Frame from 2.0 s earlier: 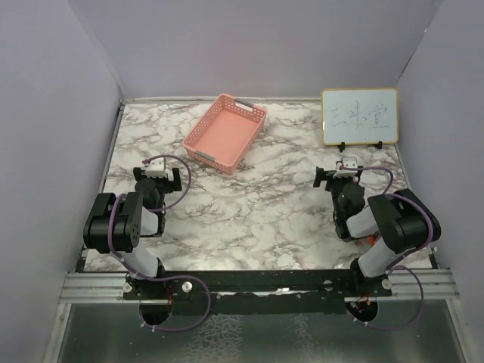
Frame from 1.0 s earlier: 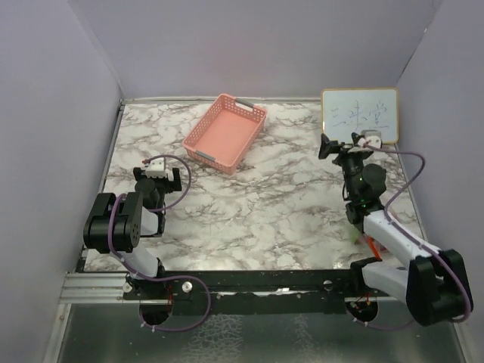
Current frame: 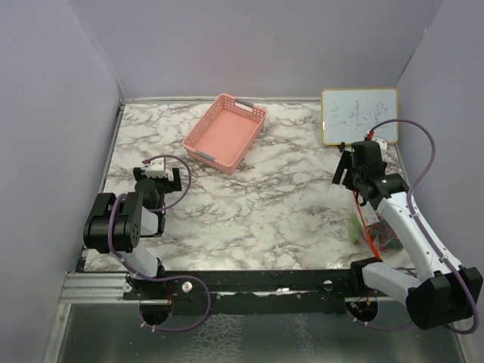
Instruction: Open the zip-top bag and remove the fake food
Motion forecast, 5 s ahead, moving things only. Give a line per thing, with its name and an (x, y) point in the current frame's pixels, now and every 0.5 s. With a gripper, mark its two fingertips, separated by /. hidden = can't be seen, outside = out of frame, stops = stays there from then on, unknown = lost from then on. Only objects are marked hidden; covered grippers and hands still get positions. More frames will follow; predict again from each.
clear zip-top bag with orange seal: (375, 225) (375, 225) (334, 200) (306, 193) (299, 198) (299, 200) (299, 200) (299, 200) (298, 196) stops
green fake grapes: (355, 229) (355, 229) (320, 203) (295, 197) (290, 206) (291, 209) (291, 209) (291, 208) stops
robot's left gripper: (152, 170)/(177, 170) (147, 170)/(173, 168) (139, 166)/(164, 157) (193, 153)/(218, 157) (244, 160)/(258, 173) (252, 166)/(264, 178) (252, 167)/(264, 179) (251, 164)/(265, 179) (240, 167)/(255, 185) (260, 168)/(264, 189) (267, 181)/(267, 199)
robot's right gripper: (340, 177)/(362, 184) (348, 182)/(350, 183) (328, 151)/(330, 151) (273, 162)/(275, 161) (270, 178)/(282, 171) (274, 191)/(286, 183) (268, 200)/(278, 191) (276, 196)/(277, 195) (280, 186)/(280, 186) stops

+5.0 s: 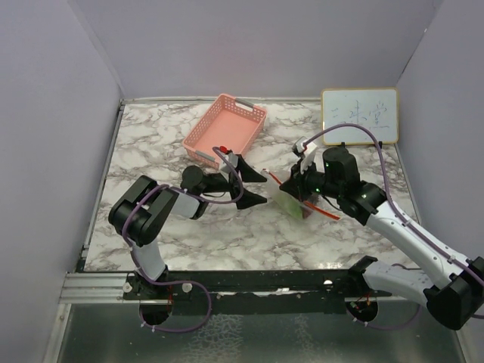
clear zip-top bag with orange seal: (297, 197) (295, 200) (295, 203) (294, 205) (294, 206) (293, 206) (292, 205) (291, 204) (291, 204) (291, 204) (286, 200)
green fake grapes: (290, 205) (288, 207) (287, 210) (285, 211) (285, 212) (283, 212) (281, 211) (281, 209) (281, 209) (280, 208) (276, 205)
robot's left gripper: (267, 180)/(267, 199) (260, 164)/(261, 189) (268, 166)/(268, 187) (276, 171)/(275, 180) (275, 177)/(275, 177) (273, 181)/(273, 181) (273, 178)/(273, 178) (273, 175)/(273, 175) stops
robot's right gripper: (280, 186)/(280, 186) (282, 188)/(282, 187) (281, 190)/(282, 189) (281, 190)/(282, 189) (281, 189)/(285, 185) (280, 178)/(288, 170) (269, 170)/(275, 163) (267, 169)/(273, 163) (265, 170)/(271, 164) (268, 166)/(271, 163) (271, 164)/(272, 163)

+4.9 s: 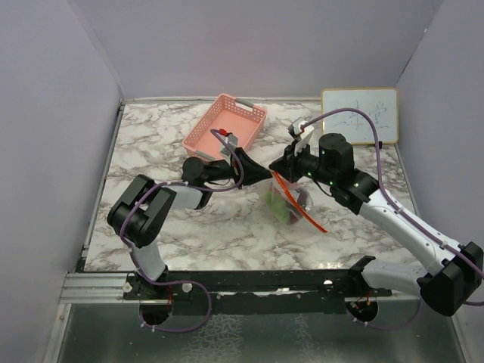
clear zip-top bag with orange seal: (287, 201) (281, 194) (272, 186) (257, 175) (255, 174) (256, 183) (256, 186) (257, 186) (259, 181) (262, 182) (256, 188)
green fake grapes: (277, 206) (272, 200) (263, 194) (247, 186) (244, 182) (244, 184) (244, 185) (246, 185) (248, 185) (249, 190) (244, 195)
robot's left gripper: (272, 173)/(272, 173) (268, 169)/(268, 169) (253, 152)/(253, 153) (233, 136)/(233, 137) (240, 136)/(240, 136) (254, 152)/(254, 153) (255, 153)/(255, 153) (255, 153)/(255, 153) (252, 141)/(254, 156) (249, 146)/(257, 163) (258, 174)/(258, 174)
robot's right gripper: (271, 164)/(272, 163) (272, 165)/(272, 164) (276, 172)/(277, 171) (287, 187)/(287, 186) (290, 192)/(298, 184) (276, 183)/(285, 175) (271, 185)/(275, 181) (265, 188)/(268, 183) (264, 177)/(264, 177) (263, 165)/(263, 165) (258, 167)/(265, 162)

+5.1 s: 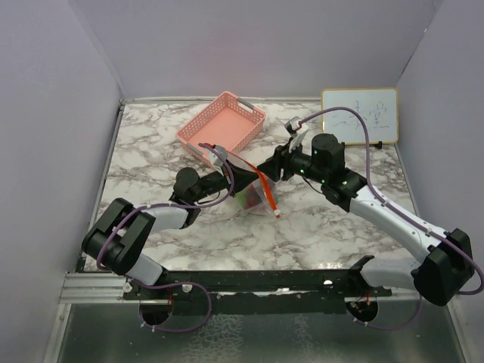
clear zip-top bag with orange seal: (254, 189) (254, 191) (253, 194) (250, 195) (247, 195) (244, 195) stops
robot's left gripper: (258, 174)/(258, 174) (257, 177)/(257, 177) (255, 179)/(255, 179) (234, 163)/(249, 181) (217, 186)/(227, 187) (214, 197)/(224, 196) (210, 198)/(220, 197) stops
robot's right gripper: (258, 166)/(266, 161) (262, 174)/(266, 171) (261, 185)/(262, 184) (257, 196)/(262, 191) (251, 188)/(256, 183) (233, 194)/(239, 186) (228, 192)/(235, 184) (229, 188)/(237, 180) (230, 187)/(237, 179) (229, 189)/(236, 181) (226, 193)/(234, 184)

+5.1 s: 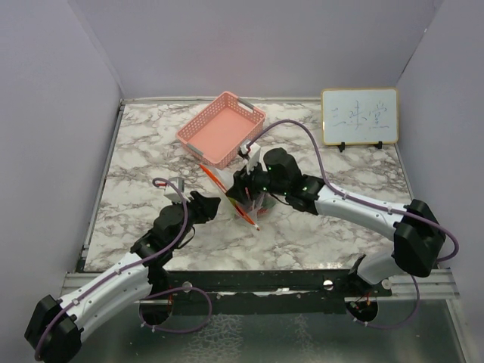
clear zip-top bag with orange seal: (242, 195) (242, 195) (242, 195) (242, 194) (243, 194) (242, 193) (225, 184) (220, 179) (249, 193) stops
green fake grapes: (237, 200) (236, 200) (234, 198) (233, 197) (233, 196) (234, 195) hidden hidden (248, 195) stops
robot's left gripper: (210, 199)/(219, 198) (209, 199)/(219, 198) (209, 199)/(219, 198) (208, 198)/(220, 196) (208, 190)/(224, 186) (216, 192)/(225, 189) (215, 162)/(215, 162) (231, 156)/(231, 156) (263, 172)/(263, 172) (265, 170)/(266, 170) (261, 170)/(262, 170)
robot's right gripper: (226, 193)/(234, 184) (229, 191)/(238, 182) (227, 193)/(235, 183) (238, 184)/(240, 182) (237, 184)/(238, 184) (237, 184)/(237, 183) (215, 172)/(215, 172) (244, 180)/(244, 180) (277, 191)/(284, 189) (271, 183)/(271, 183) (261, 185)/(261, 185)

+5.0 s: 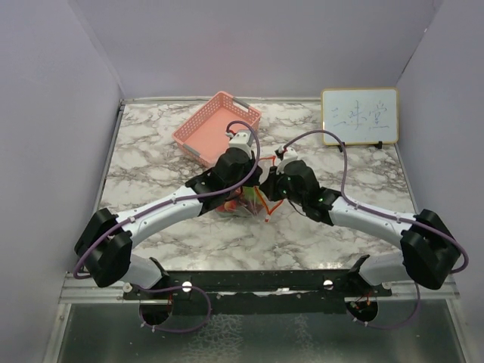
clear zip-top bag with orange seal: (249, 194) (248, 194) (248, 194) (248, 194) (249, 195) (244, 204) (240, 206) (239, 206) (240, 204) (245, 199) (246, 198)
green fake grapes: (250, 194) (249, 194) (253, 194) (262, 190) (271, 181) (253, 141) (229, 127) (214, 131) (215, 139) stops
robot's left gripper: (261, 170)/(262, 170) (260, 172)/(260, 172) (259, 173)/(259, 173) (258, 173)/(259, 173) (252, 177)/(252, 177) (244, 188)/(245, 188) (241, 189)/(241, 189) (239, 191)/(240, 191) (243, 190)/(244, 190) (256, 179)/(256, 179) (261, 178)/(261, 178)
robot's right gripper: (260, 186)/(261, 185) (252, 194)/(261, 191) (256, 194)/(257, 194) (265, 182)/(265, 182) (274, 167)/(275, 166) (250, 121)/(251, 120) (225, 118)/(225, 117) (209, 118)/(218, 113) (255, 116)/(257, 115) (273, 171)/(274, 170) (265, 192)/(266, 192)

